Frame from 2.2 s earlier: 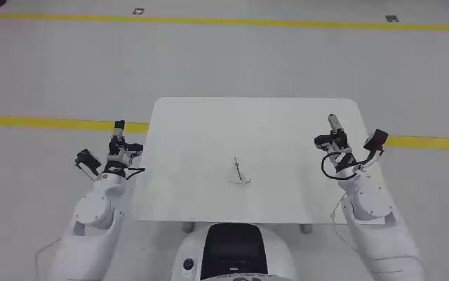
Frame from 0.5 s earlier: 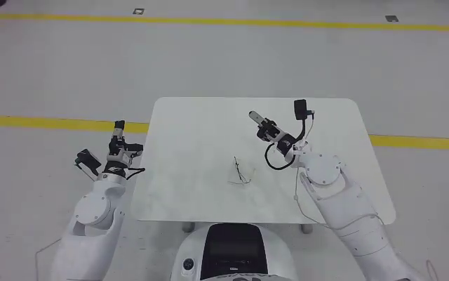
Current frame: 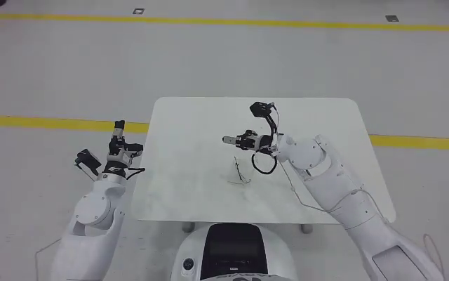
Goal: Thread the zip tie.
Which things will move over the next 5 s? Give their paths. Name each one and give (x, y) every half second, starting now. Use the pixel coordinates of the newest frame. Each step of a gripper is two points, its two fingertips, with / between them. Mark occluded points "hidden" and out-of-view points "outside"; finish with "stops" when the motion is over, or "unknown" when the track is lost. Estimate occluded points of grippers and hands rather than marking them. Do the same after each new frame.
robot's right gripper: (222, 140)/(245, 138) (215, 158)/(241, 148) (214, 163)/(242, 153) (214, 167)/(242, 158) (211, 171)/(241, 161) (213, 172)/(244, 162) (216, 171)/(247, 161) (215, 173)/(246, 163) (215, 175)/(246, 165) (216, 172)/(246, 162) (228, 168)/(239, 165)

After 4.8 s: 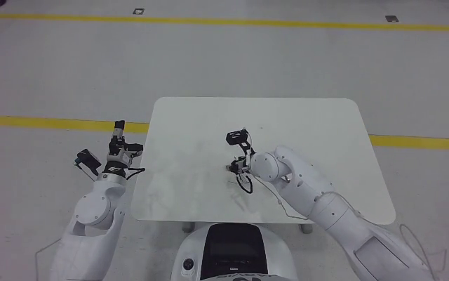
black zip tie: (238, 169) (238, 169) (238, 169) (237, 169) (237, 165) (237, 154) (236, 152) (234, 144) (225, 141) (215, 140) (214, 134)
robot's left gripper: (136, 146)/(119, 121) (136, 146)/(119, 121) (136, 146)/(119, 121) (136, 146)/(119, 121) (136, 146)/(119, 121) (136, 146)/(119, 121) (139, 144)/(123, 120) (150, 136)/(139, 117) (150, 136)/(139, 117) (150, 136)/(139, 117) (167, 145)/(153, 123)
robot's right gripper: (224, 169)/(241, 164) (230, 167)/(239, 165) (232, 167)/(238, 165) (232, 167)/(238, 166) (235, 162)/(235, 162) (234, 152)/(235, 152) (234, 150)/(234, 150) (232, 140)/(232, 140) (221, 136)/(221, 136) (213, 137)/(213, 137) (214, 125)/(215, 125)

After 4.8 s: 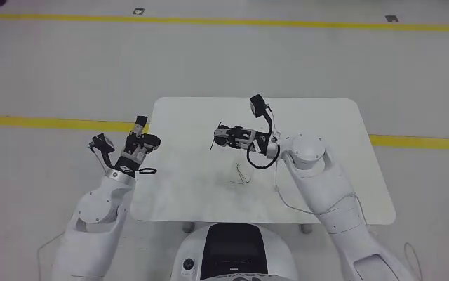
black zip tie: (215, 136) (213, 130) (212, 125) (208, 128) (205, 133) (205, 132) (204, 133) (204, 133) (203, 133) (201, 131) (199, 135)
robot's left gripper: (154, 137)/(142, 118) (171, 146)/(159, 124) (193, 146)/(180, 126) (198, 146)/(183, 127) (200, 143)/(183, 124) (200, 143)/(184, 124) (200, 140)/(193, 130) (203, 141)/(198, 133) (201, 138)/(201, 138) (197, 136)/(196, 136) (196, 139)/(196, 138)
robot's right gripper: (214, 133)/(214, 133) (213, 127)/(213, 127) (211, 120)/(211, 121) (210, 121)/(210, 122) (207, 129)/(207, 129) (207, 129)/(207, 129) (206, 129)/(206, 129) (206, 129)/(206, 129) (208, 131)/(208, 131) (209, 121)/(219, 134) (214, 120)/(224, 140)

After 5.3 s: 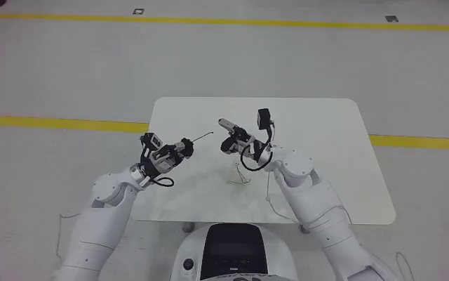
black zip tie: (199, 138) (196, 152) (190, 158) (192, 161) (192, 160) stops
robot's left gripper: (192, 142)/(192, 142) (186, 155)/(186, 155) (181, 160)/(180, 160) stops
robot's right gripper: (221, 119)/(223, 144) (215, 122)/(215, 151) (220, 125)/(214, 158) (221, 125)/(214, 158) (221, 126)/(212, 158) (219, 129)/(210, 160) (214, 137)/(209, 163) (207, 152)/(207, 156) stops

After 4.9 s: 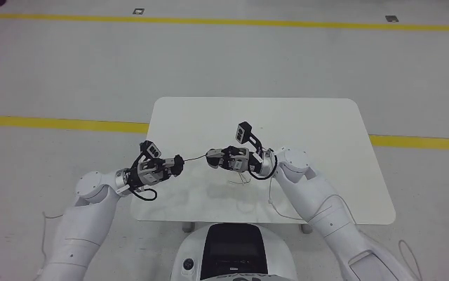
black zip tie: (194, 158) (195, 158) (193, 159) (189, 160) (184, 162) (182, 160) (180, 161) (180, 161) (183, 164) (184, 166) (183, 168)
robot's left gripper: (184, 161)/(183, 161) (187, 168)/(177, 153) (189, 177)/(172, 152) (191, 174)/(170, 149) (193, 174)/(171, 147) (195, 174)/(172, 147) (195, 174)/(172, 147) (197, 174)/(175, 147) (196, 174)/(182, 153) (196, 170)/(191, 161) (195, 169)/(193, 166)
robot's right gripper: (206, 154)/(206, 155) (207, 152)/(207, 152) (207, 151)/(207, 152) (200, 155)/(200, 155) (195, 157)/(195, 158) (194, 155)/(194, 155) (191, 159)/(191, 159) (190, 159)/(190, 159) (195, 161)/(195, 161) (197, 165)/(197, 165) (197, 166)/(197, 167)

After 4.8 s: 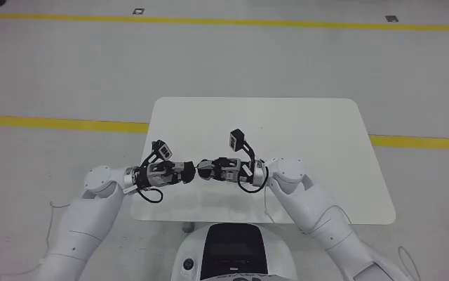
black zip tie: (183, 168) (182, 169) (180, 170) (178, 170) (172, 167) (161, 164) (153, 149) (150, 140) (158, 140) (167, 143) (168, 144)
robot's left gripper: (195, 170)/(193, 165) (194, 169)/(193, 167) (193, 168)/(192, 168) (189, 169)/(189, 169) (190, 168)/(190, 168) (171, 162)/(171, 161) (163, 144)/(162, 143) (160, 135)/(160, 134) (165, 135)/(165, 135) (180, 142)/(180, 141) (180, 142)/(180, 141)
robot's right gripper: (197, 166)/(197, 166) (195, 169)/(195, 170) (197, 164)/(197, 166) (210, 146)/(209, 173) (210, 146)/(209, 174) (210, 146)/(209, 174) (210, 146)/(209, 174) (210, 146)/(209, 174) (210, 146)/(209, 174) (210, 146)/(209, 174) (206, 159)/(233, 162)

